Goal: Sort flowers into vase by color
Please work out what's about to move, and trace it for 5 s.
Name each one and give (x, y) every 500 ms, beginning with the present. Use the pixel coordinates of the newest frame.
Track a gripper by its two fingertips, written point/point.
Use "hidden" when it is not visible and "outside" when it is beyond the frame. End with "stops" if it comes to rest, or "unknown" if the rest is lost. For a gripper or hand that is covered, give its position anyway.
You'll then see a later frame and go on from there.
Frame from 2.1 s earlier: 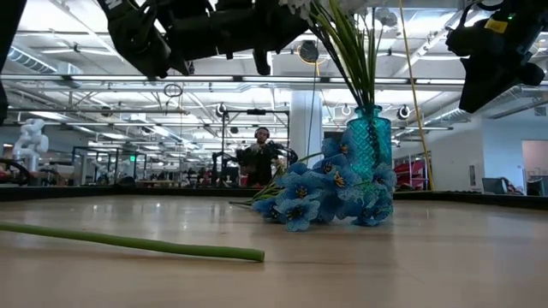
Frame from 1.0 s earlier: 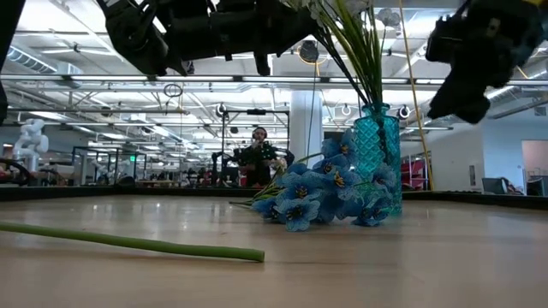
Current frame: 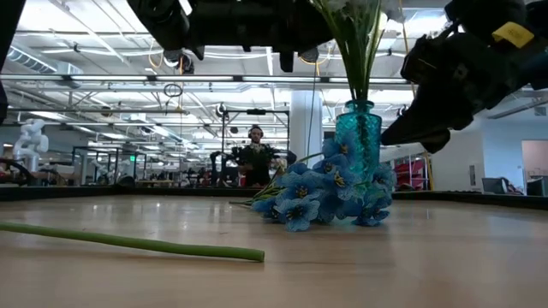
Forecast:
teal glass vase: (358, 159) (351, 160) (349, 161) (345, 163) stops
white flower bunch with long leaves: (355, 47) (348, 47) (340, 48) (330, 51) stops
robot's left gripper: (350, 25)/(351, 24) (352, 45)/(352, 44) (342, 61)/(346, 51) (290, 74)/(290, 65) (227, 92)/(225, 88) (176, 137)/(178, 133) (184, 126)/(189, 119) (192, 119)/(198, 111) (191, 120)/(198, 110) (191, 120)/(198, 110) (209, 102)/(217, 92)
robot's right gripper: (383, 137)/(382, 139) (376, 135)/(376, 137) (376, 133)/(375, 135) (376, 135)/(376, 138) (372, 125)/(372, 128) (381, 124)/(382, 125) (385, 154)/(386, 154) (392, 182)/(387, 181) (391, 199)/(384, 196) (399, 207)/(399, 207) (373, 135)/(373, 135)

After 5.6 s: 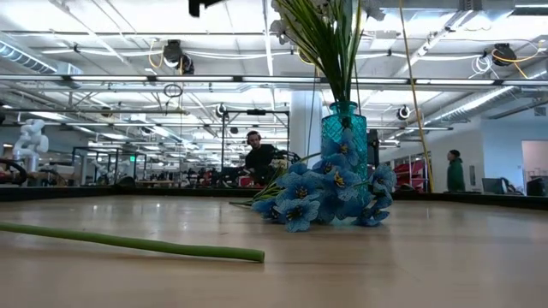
robot's right gripper: (301, 5)/(301, 5) outside outside outside outside (361, 12)/(364, 16) (380, 54)/(380, 54) (380, 44)/(380, 44) (392, 23)/(392, 24) (368, 13)/(368, 13) (351, 38)/(351, 38)

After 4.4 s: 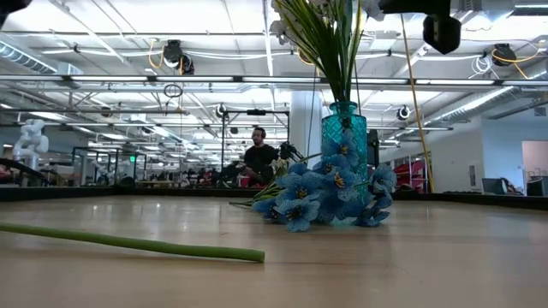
robot's right gripper: (376, 12)/(376, 12) (352, 36)/(352, 36) (347, 32)/(347, 32) (349, 33)/(349, 33) (398, 62)/(398, 62) (479, 55)/(479, 55) outside outside outside outside outside

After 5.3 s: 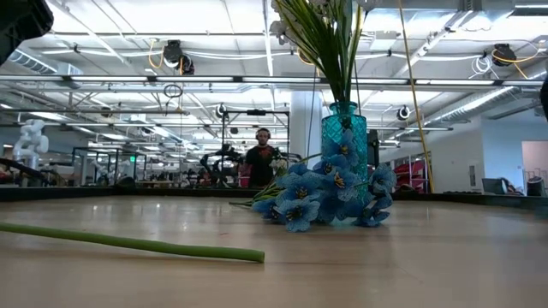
blue flower bunch: hidden (492, 188) (497, 178) (492, 176) hidden hidden hidden hidden hidden hidden hidden
robot's left gripper: outside outside outside outside (5, 10)/outside (74, 11)/outside (109, 7)/outside outside outside outside outside
robot's right gripper: outside outside outside outside outside (542, 64)/(542, 64) (425, 0)/(425, 0) outside outside outside outside

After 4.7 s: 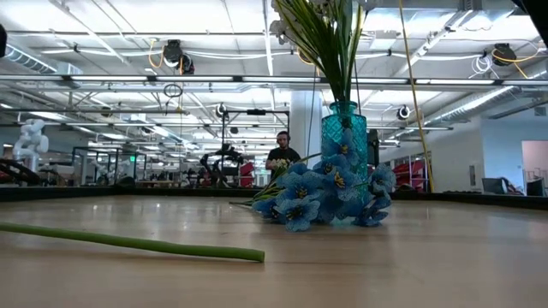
flower with thick green stem: (132, 242) (132, 242) (132, 242) (132, 242) (132, 242) (132, 242) (132, 242) (132, 242) (132, 242) (133, 241) (129, 228)

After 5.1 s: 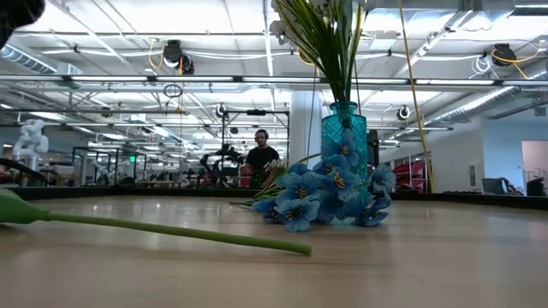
robot's left gripper: outside outside outside outside outside outside outside outside outside outside (7, 1)/outside

